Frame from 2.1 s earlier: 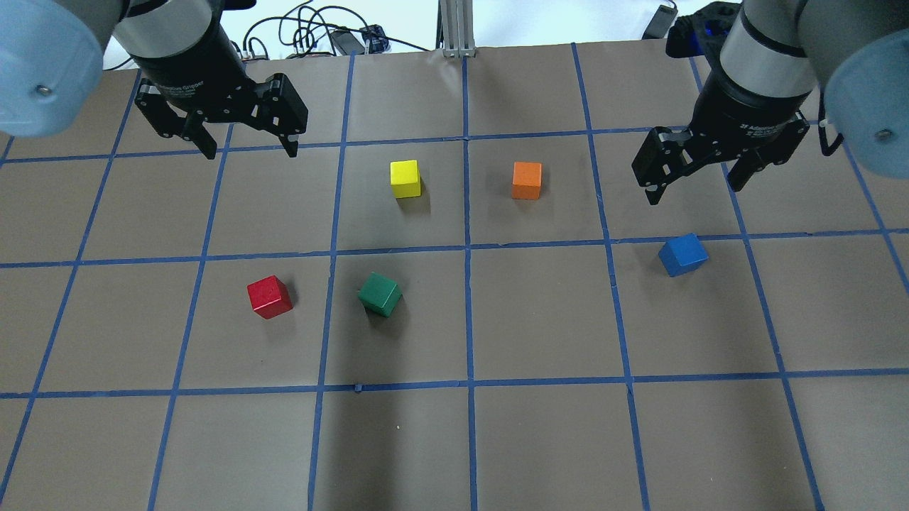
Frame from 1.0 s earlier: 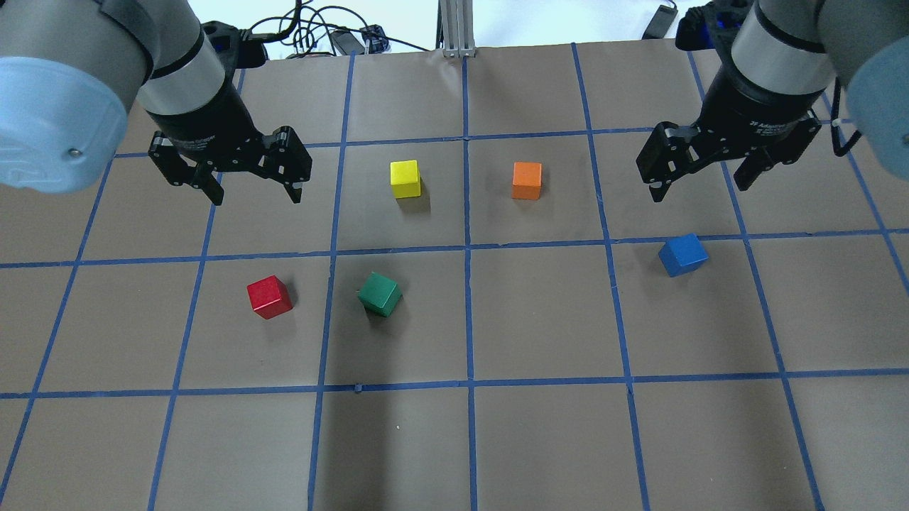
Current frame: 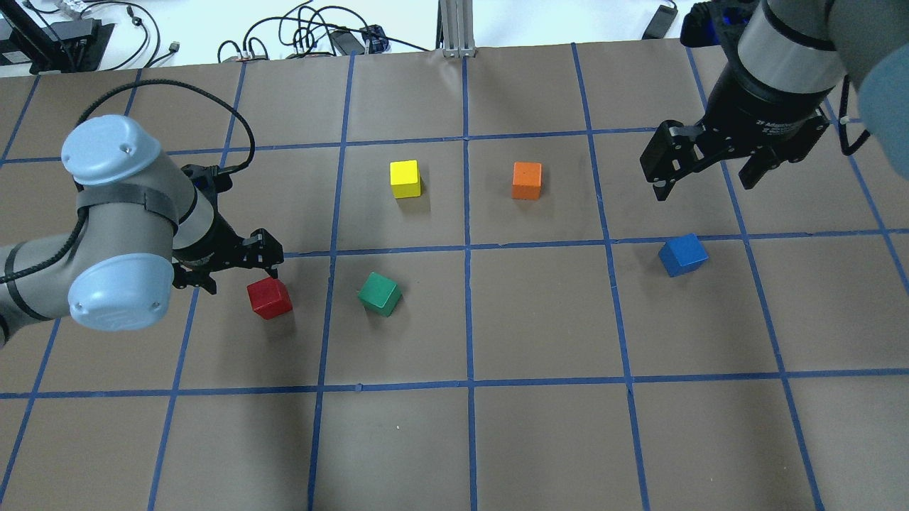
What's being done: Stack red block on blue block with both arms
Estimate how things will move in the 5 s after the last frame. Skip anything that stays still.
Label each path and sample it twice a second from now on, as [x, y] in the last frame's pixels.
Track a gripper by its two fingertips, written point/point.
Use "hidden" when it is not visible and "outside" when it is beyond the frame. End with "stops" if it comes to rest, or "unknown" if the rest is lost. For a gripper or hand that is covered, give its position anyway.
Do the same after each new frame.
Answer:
red block: [270, 297] [269, 295] [268, 293] [272, 286] [316, 258] [390, 230] [447, 231] [461, 238] [466, 246] stops
robot's left gripper: [216, 287]/[273, 272] [234, 310]/[286, 295] [244, 310]/[290, 295] [252, 292]/[282, 283] [300, 266]/[331, 262] [379, 227]/[411, 228] [437, 230]/[467, 231] [451, 243]/[480, 246] [441, 230]/[491, 234] [388, 195]/[446, 198] [275, 180]/[342, 181]
robot's right gripper: [658, 194]/[736, 183] [659, 195]/[737, 185] [658, 195]/[737, 184] [658, 194]/[736, 183] [658, 192]/[736, 181] [658, 192]/[736, 181] [657, 191]/[735, 181] [657, 192]/[736, 181] [653, 194]/[731, 183] [643, 197]/[718, 189] [597, 184]/[664, 180]

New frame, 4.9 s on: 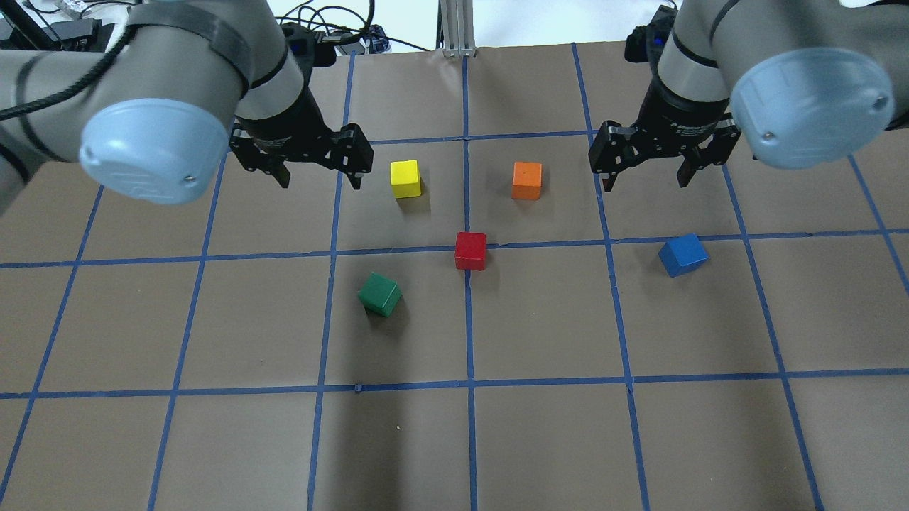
red block: [470, 251] [470, 251] [470, 251] [470, 251] [470, 251] [470, 251] [471, 247] [482, 231] [546, 202] [637, 193] [691, 206]
robot's left gripper: [290, 182]/[356, 183] [227, 159]/[300, 158] [206, 133]/[281, 130] [207, 135]/[282, 133] [209, 140]/[284, 137] [207, 140]/[282, 137] [209, 144]/[284, 141] stops
robot's right gripper: [608, 185]/[677, 181] [524, 188]/[585, 186] [478, 211]/[534, 208] [453, 230]/[506, 227] [446, 242]/[497, 240] [445, 251]/[495, 249] [450, 254]/[490, 252] [463, 234]/[493, 233] [524, 202]/[559, 204] [624, 193]/[660, 191] [678, 209]/[710, 202]

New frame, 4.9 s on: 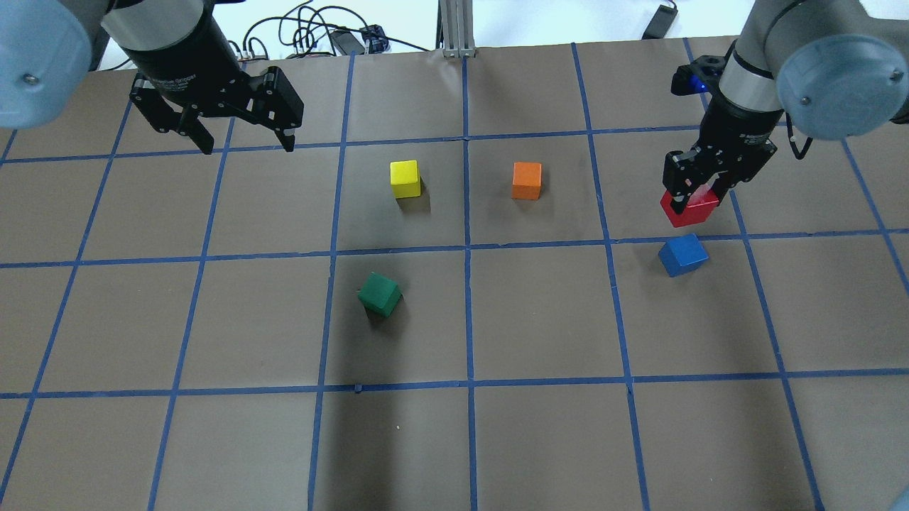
red block: [689, 204] [701, 214] [706, 230] [701, 239] [700, 240] [700, 235] [698, 238] stops
robot's right gripper: [673, 207]/[706, 200] [690, 219]/[719, 209] [694, 236]/[723, 225] [690, 245]/[719, 235] [689, 248]/[718, 238] [689, 239]/[717, 228] [686, 246]/[714, 236] [681, 246]/[721, 231] [681, 236]/[731, 218] [698, 209]/[758, 194] [658, 183]/[730, 169]

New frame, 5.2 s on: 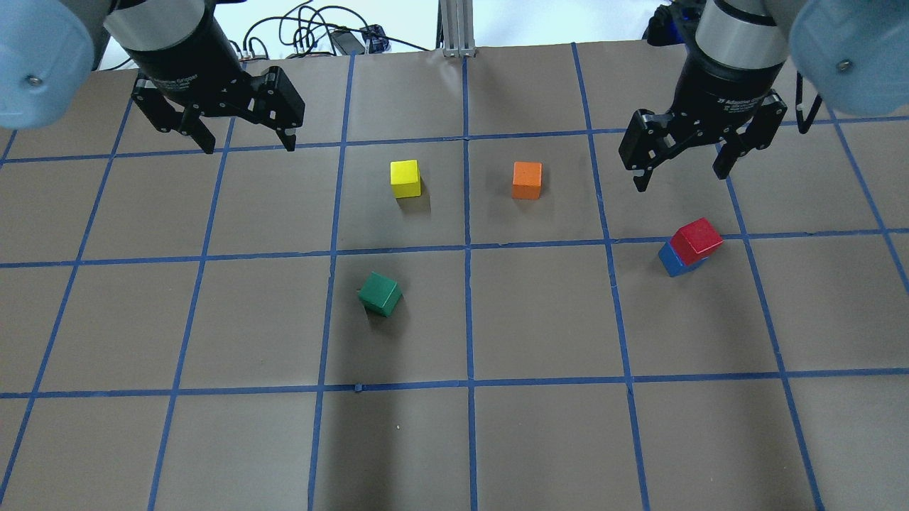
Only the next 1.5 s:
robot's right gripper: [641, 186]/[714, 174] [623, 189]/[697, 182] stops

